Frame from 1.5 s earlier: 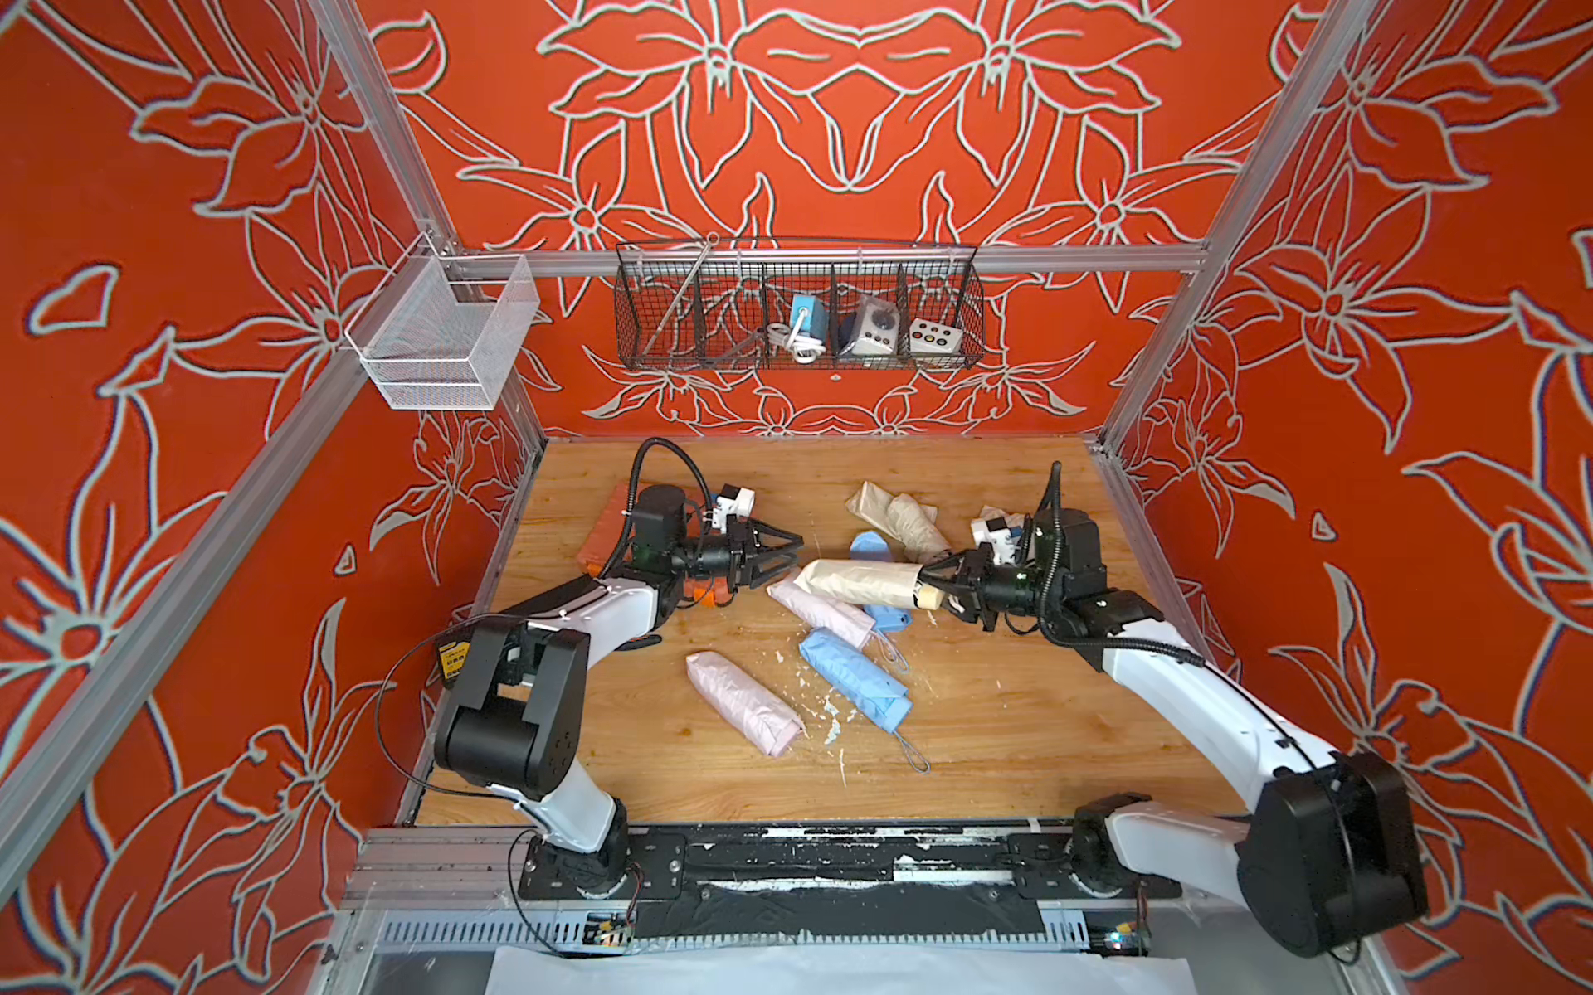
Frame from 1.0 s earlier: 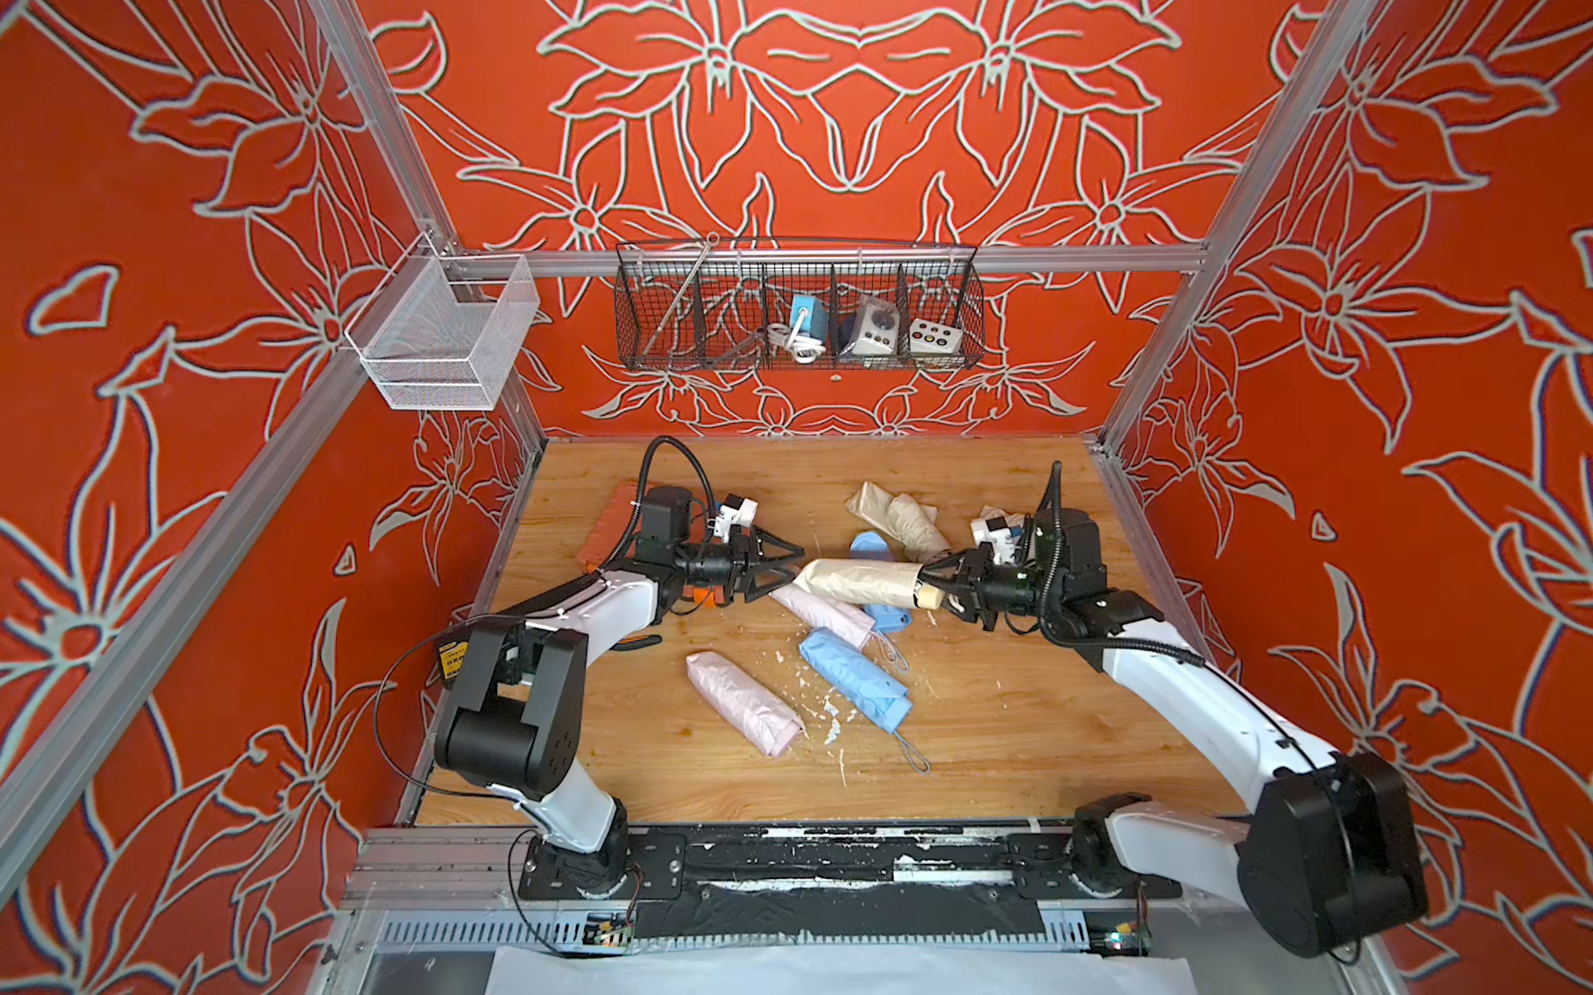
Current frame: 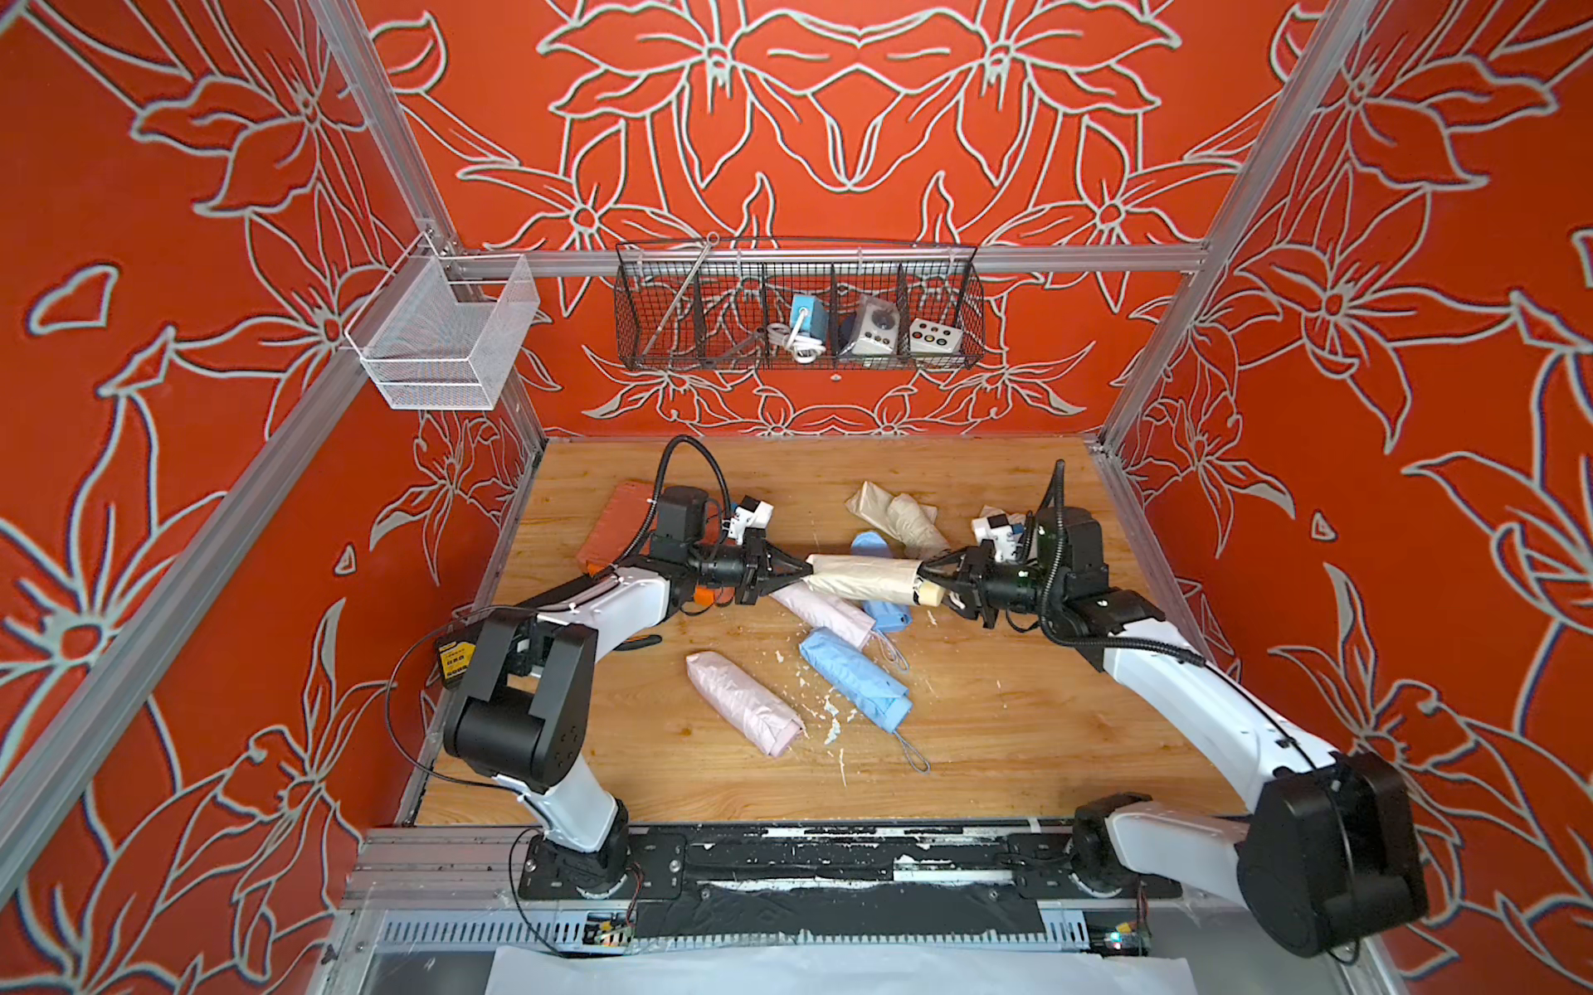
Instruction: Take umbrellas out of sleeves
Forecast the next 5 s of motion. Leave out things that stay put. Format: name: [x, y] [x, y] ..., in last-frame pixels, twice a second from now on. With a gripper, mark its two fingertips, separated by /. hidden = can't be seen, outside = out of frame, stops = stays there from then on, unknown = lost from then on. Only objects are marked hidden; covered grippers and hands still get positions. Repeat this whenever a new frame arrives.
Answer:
beige folded umbrella: [876, 582] [921, 565] [966, 547] [1013, 545] [1016, 563] [1012, 606] [1013, 625] [1005, 622] [999, 610] [993, 597] [1001, 585]
beige umbrella sleeve: [861, 580] [843, 588] [824, 597] [913, 612] [997, 655] [1010, 660] [1004, 650] [996, 643] stops
robot's left gripper: [812, 572]/[812, 571] [771, 550]/[771, 549] [776, 551]/[777, 550] [897, 573]/[897, 572] [969, 626]/[970, 625] [966, 622]/[967, 621] [963, 618]/[963, 617] [943, 620]/[953, 613] [926, 607]/[944, 594] [918, 610]/[939, 597] [910, 598]/[932, 585]
robot's right gripper: [914, 570]/[918, 583] [926, 574]/[930, 587] [996, 550]/[1002, 564] [1045, 535]/[1053, 548] [1055, 544]/[1064, 558] [1043, 602]/[1052, 616] [1044, 618]/[1053, 631] [1038, 618]/[1048, 632] [1033, 606]/[1042, 618] [1031, 590]/[1039, 602] [1041, 586]/[1049, 599]

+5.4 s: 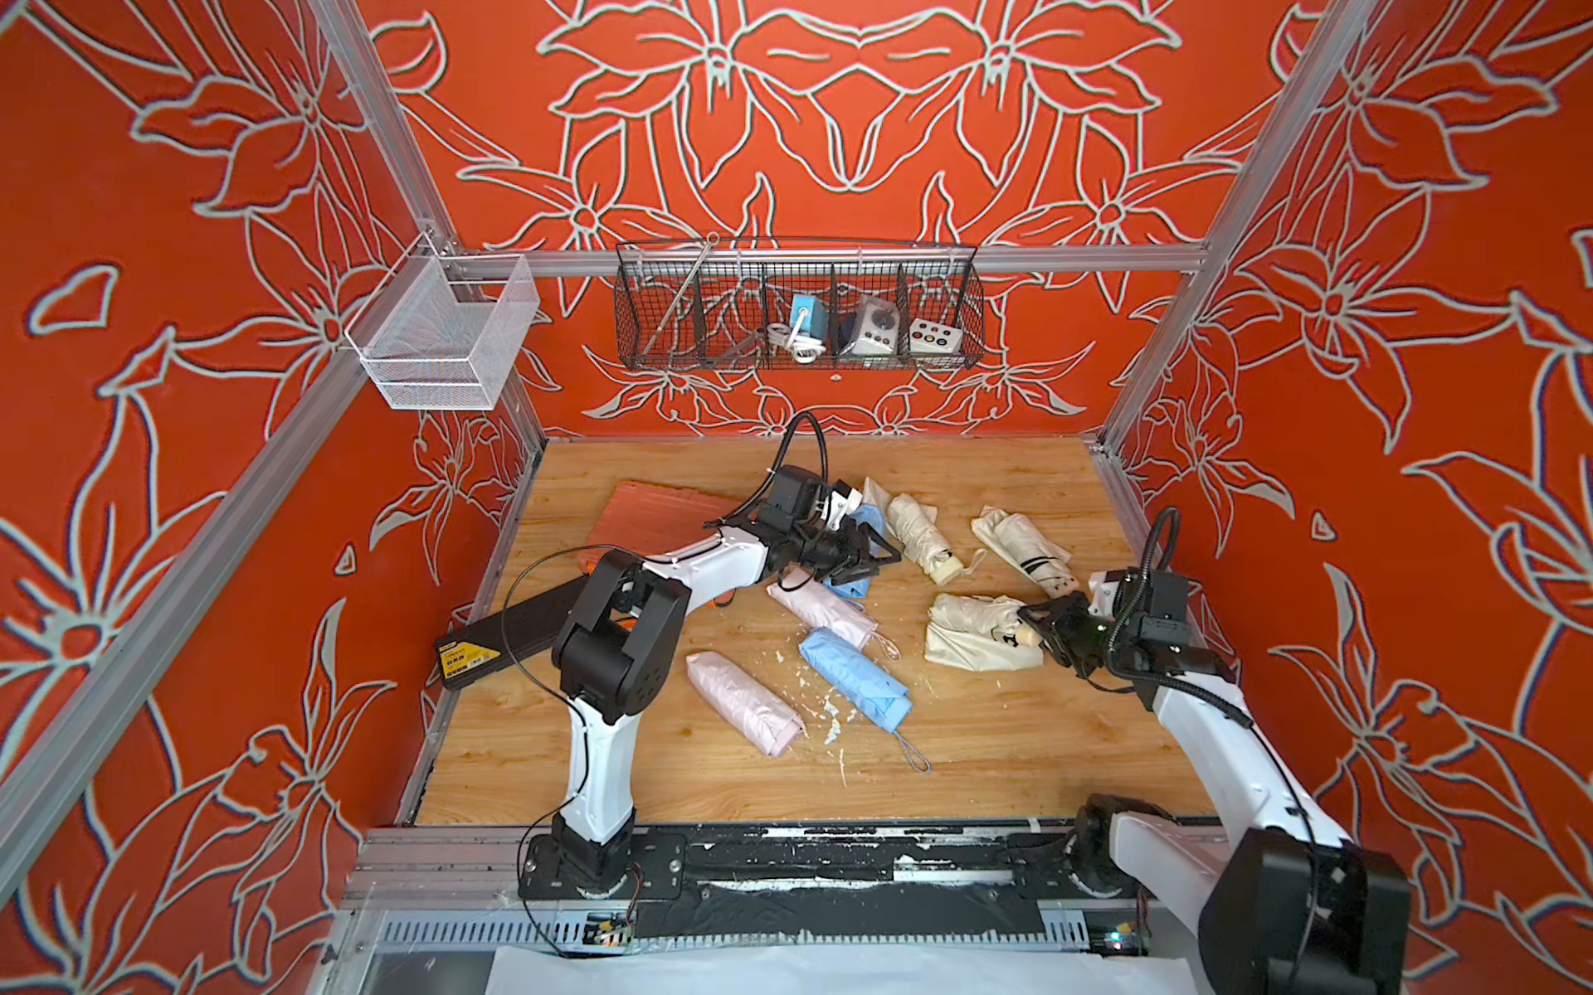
blue folded umbrella: [856, 552] [856, 552] [856, 552] [856, 552] [856, 552] [856, 552] [848, 549] [838, 544] [828, 540] [816, 535] [812, 533]
blue umbrella sleeve: [856, 550] [856, 550] [856, 550] [856, 550] [856, 550] [856, 550] [848, 546] [838, 542] [828, 538] [816, 533] [812, 530]
robot's left gripper: [880, 570]/[899, 557] [847, 566]/[866, 553] [834, 572]/[853, 558] [808, 565]/[835, 557] [845, 526]/[884, 535] [841, 518]/[889, 535] [841, 546]/[879, 559] [847, 548]/[869, 551] [833, 552]/[847, 539] [822, 538]/[829, 518] [820, 535]/[825, 514]
robot's right gripper: [1022, 611]/[1030, 624] [1023, 617]/[1033, 631] [1043, 646]/[1079, 676] [1011, 587]/[1061, 617] [977, 599]/[1022, 627] [963, 590]/[1006, 618] [962, 587]/[1004, 615] [963, 585]/[1004, 614] [953, 579]/[991, 605] [875, 581]/[900, 590] [822, 564]/[847, 571]

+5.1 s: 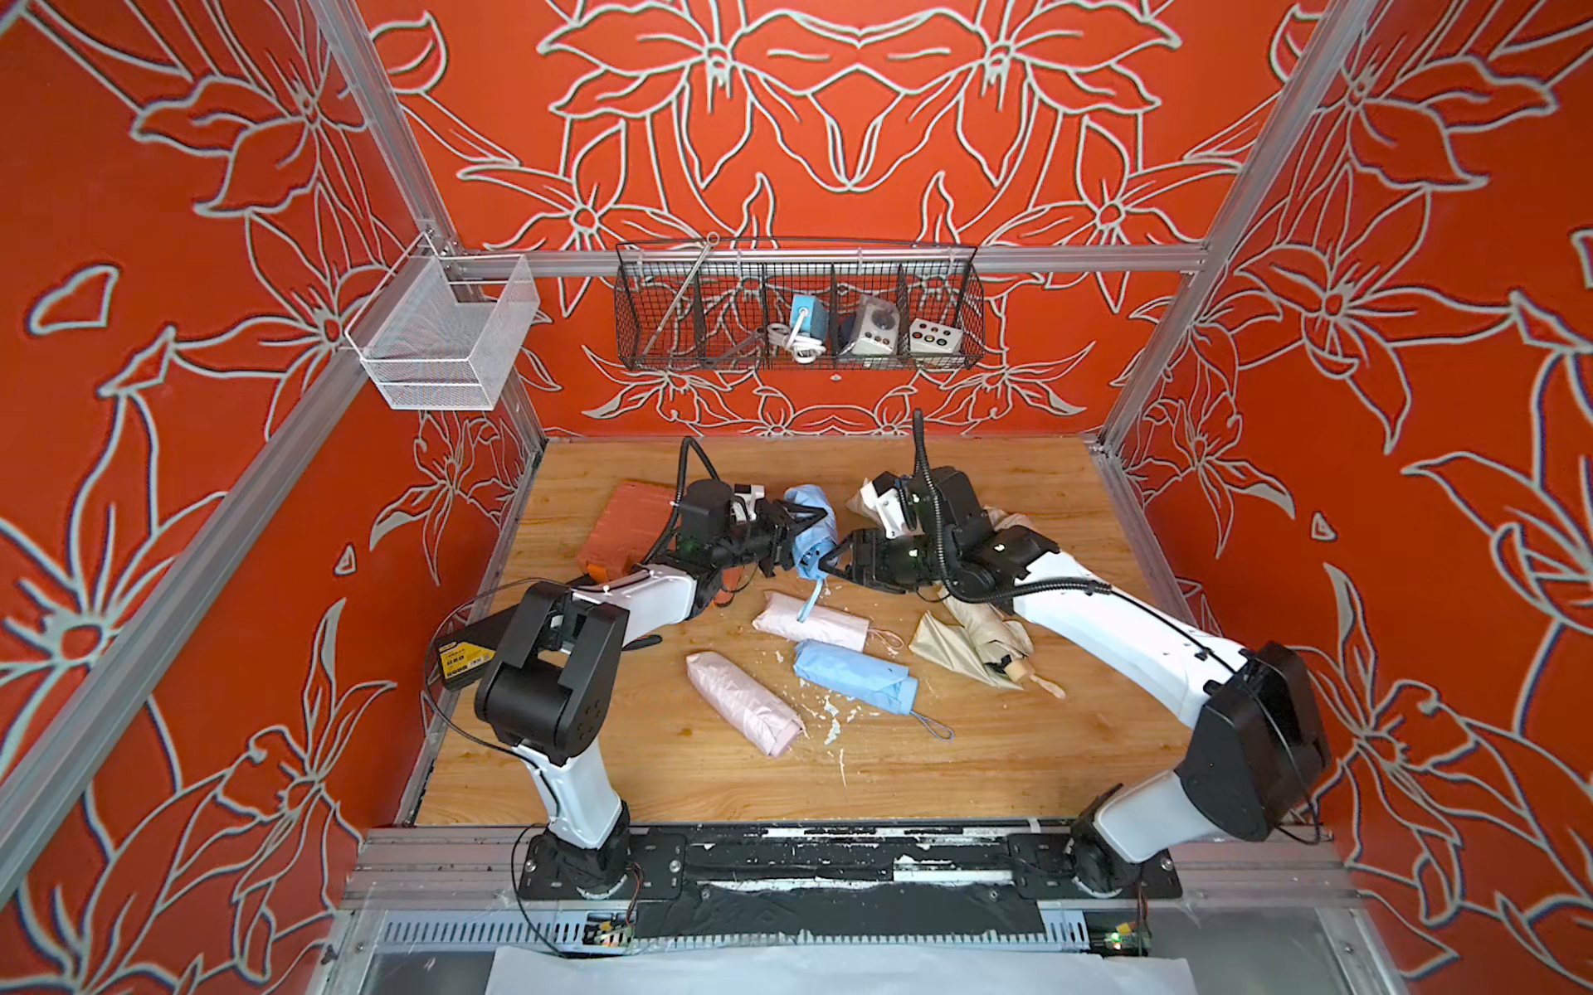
blue folded umbrella: [811, 532] [811, 532] [811, 532] [811, 532] [811, 530] [811, 528] [826, 536] [849, 549] [852, 556] stops
blue umbrella sleeve: [811, 530] [811, 530] [811, 530] [811, 530] [811, 528] [810, 526] [822, 533] [844, 547] [847, 554] stops
robot's left gripper: [820, 536]/[825, 514] [820, 537]/[824, 516] [820, 539]/[825, 517] [820, 538]/[824, 517] [823, 536]/[828, 515] [824, 534]/[828, 513] [820, 554]/[833, 512] [783, 543]/[810, 520] [790, 540]/[812, 525] stops
robot's right gripper: [821, 563]/[846, 570] [813, 552]/[836, 560] [808, 558]/[830, 566] [811, 562]/[828, 567] [804, 558]/[824, 564] [810, 555]/[826, 559] [832, 557]/[846, 561] [877, 559]/[884, 567] [877, 574]/[880, 582] stops

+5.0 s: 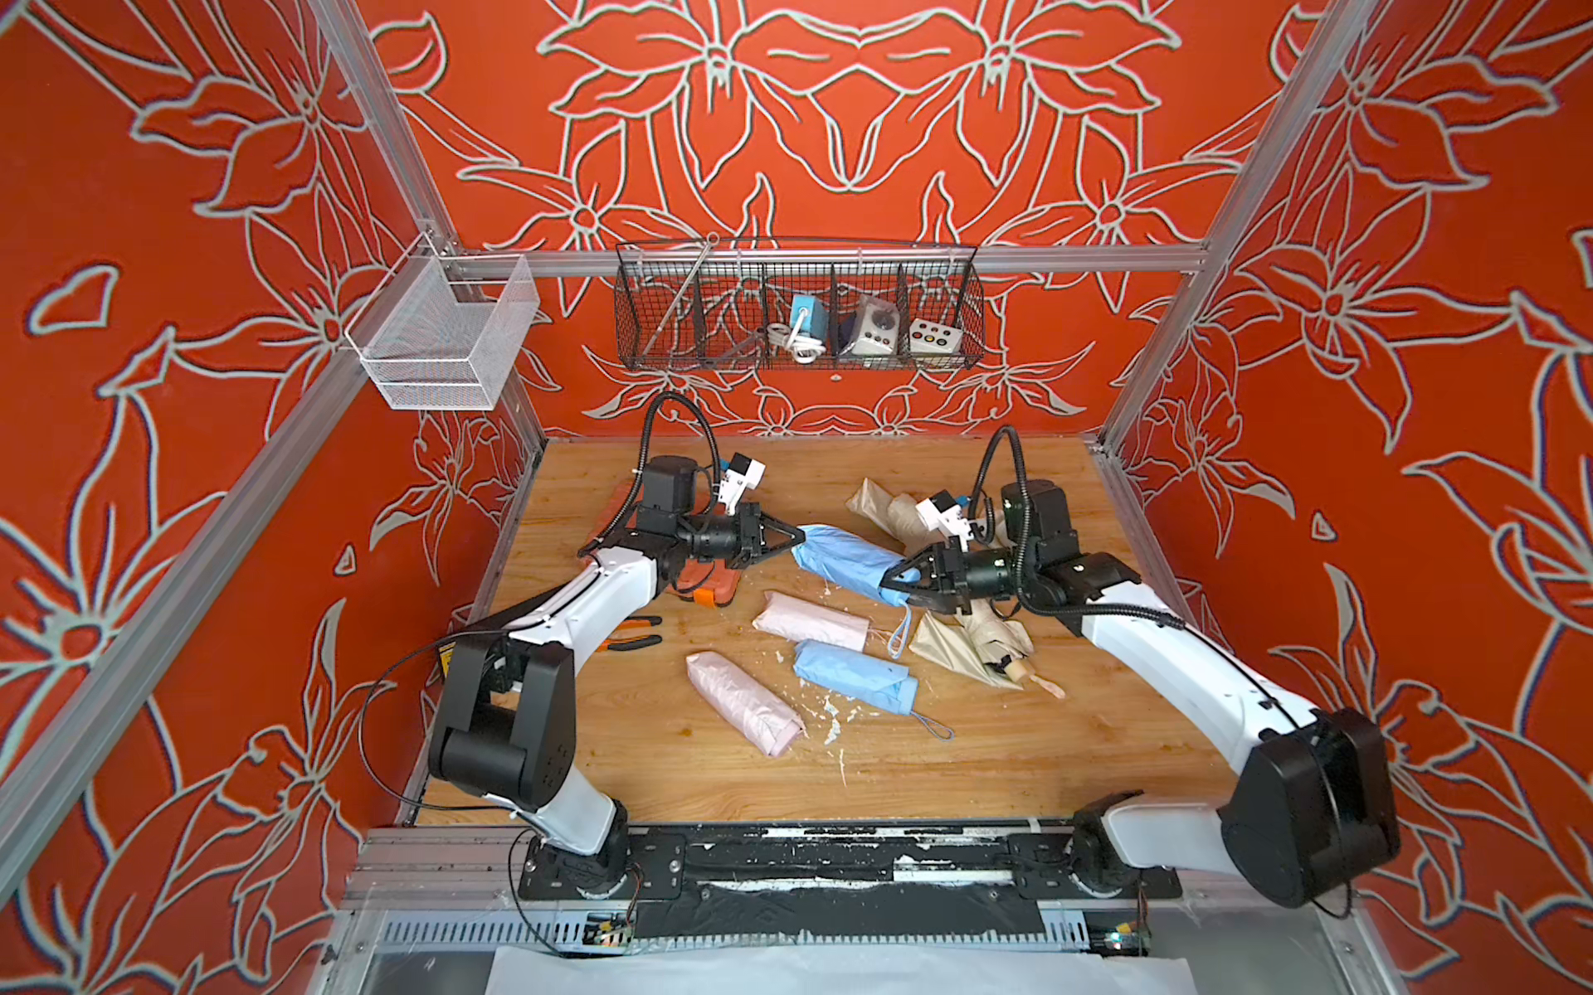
blue folded umbrella: [856, 565] [884, 562] [940, 534] [918, 530] [868, 532] [851, 540] [851, 548] [853, 556] stops
blue umbrella sleeve: [849, 562] [816, 540] [796, 551] [825, 556] stops
robot's left gripper: [802, 537]/[803, 537] [755, 515]/[756, 515] [758, 518]/[758, 517] [789, 529]/[790, 528] [793, 522]/[794, 521] [796, 515]/[797, 515] [791, 520]/[803, 508] [776, 526]/[799, 507] [760, 524]/[787, 502] [745, 536]/[779, 515] [739, 593]/[777, 575]
robot's right gripper: [882, 581]/[886, 589] [907, 581]/[913, 591] [954, 558]/[961, 568] [931, 547]/[937, 557] [878, 543]/[885, 553] [861, 546]/[867, 556] [861, 562]/[868, 570] [864, 570]/[878, 582] [867, 559]/[892, 573] [872, 544]/[902, 552] [887, 605]/[926, 593]

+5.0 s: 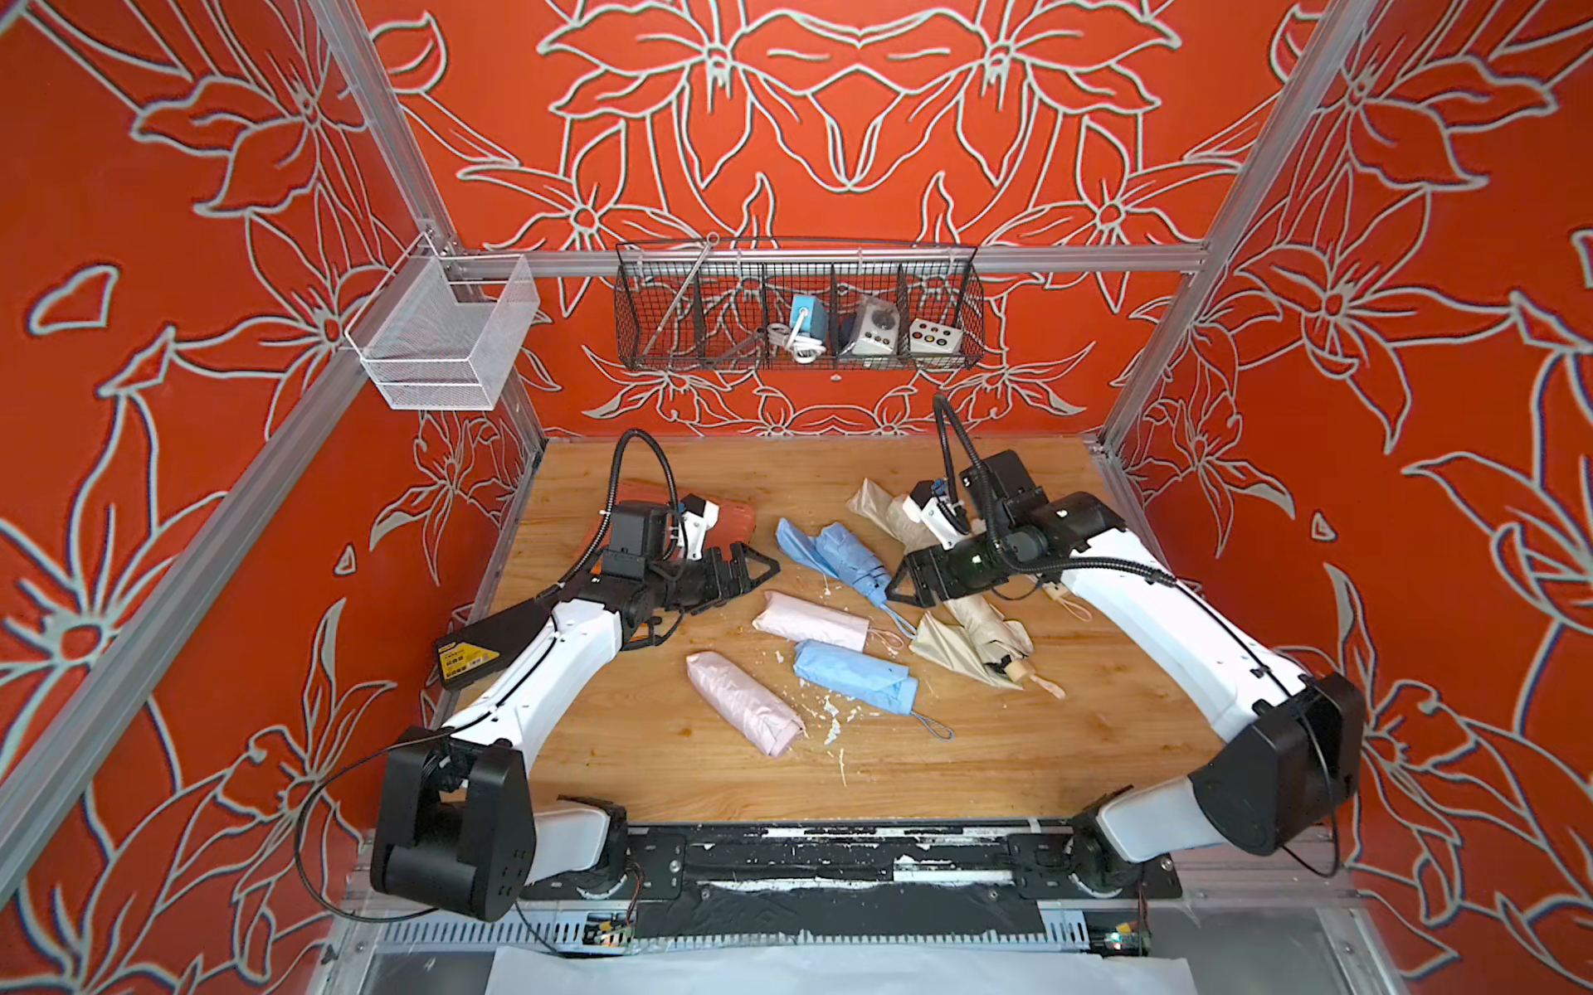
blue umbrella in sleeve: [856, 677] [856, 677] [856, 677] [856, 677] [856, 677] [854, 680] [857, 685] [861, 685] [864, 672] [874, 645] [875, 632]
robot's left gripper: [739, 585]/[777, 568] [737, 632]/[773, 609] [736, 634]/[773, 611] [737, 635]/[773, 612] [738, 638]/[775, 614] [740, 638]/[776, 615] [739, 643]/[774, 618] [738, 642]/[773, 617] [752, 636]/[783, 614] [800, 608]/[826, 599] [828, 605]/[852, 599]
robot's right gripper: [887, 595]/[925, 585] [879, 673]/[926, 641] [856, 678]/[896, 641] [845, 690]/[881, 653] [843, 689]/[872, 660] [841, 698]/[865, 671] [847, 697]/[862, 678] [850, 694]/[864, 675] [855, 676]/[871, 662] [861, 647]/[878, 636] [855, 643]/[871, 632]

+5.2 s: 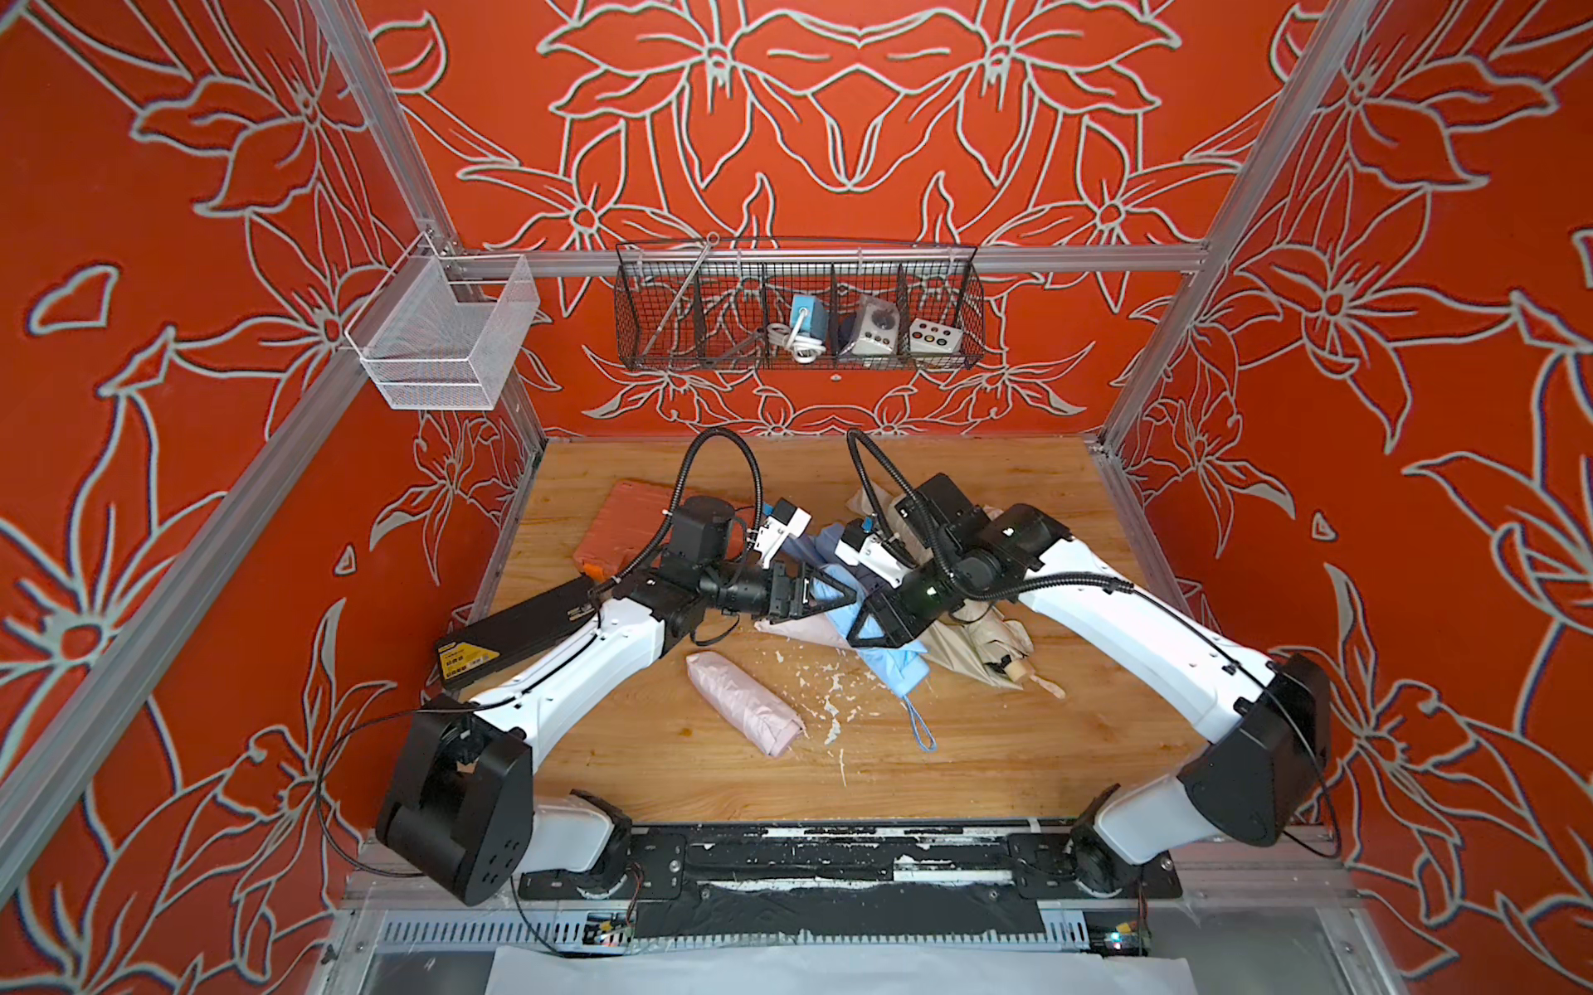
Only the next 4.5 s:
blue umbrella in sleeve: [871, 632] [868, 634] [864, 636] [856, 635] [842, 624] [835, 596] [834, 583] stops
robot's left gripper: [829, 605]/[853, 598] [832, 600]/[853, 593] [836, 602]/[848, 597] [834, 604]/[843, 598] [811, 598]/[820, 589] [810, 580]/[817, 571] [804, 556]/[808, 545] stops
robot's right gripper: [851, 641]/[866, 629] [843, 643]/[858, 631] [842, 644]/[857, 632] [838, 642]/[864, 621] [879, 582]/[911, 572] [904, 562]/[927, 577] [905, 585]/[918, 604] [894, 575]/[902, 593] [882, 584]/[889, 599] [874, 584]/[880, 597]

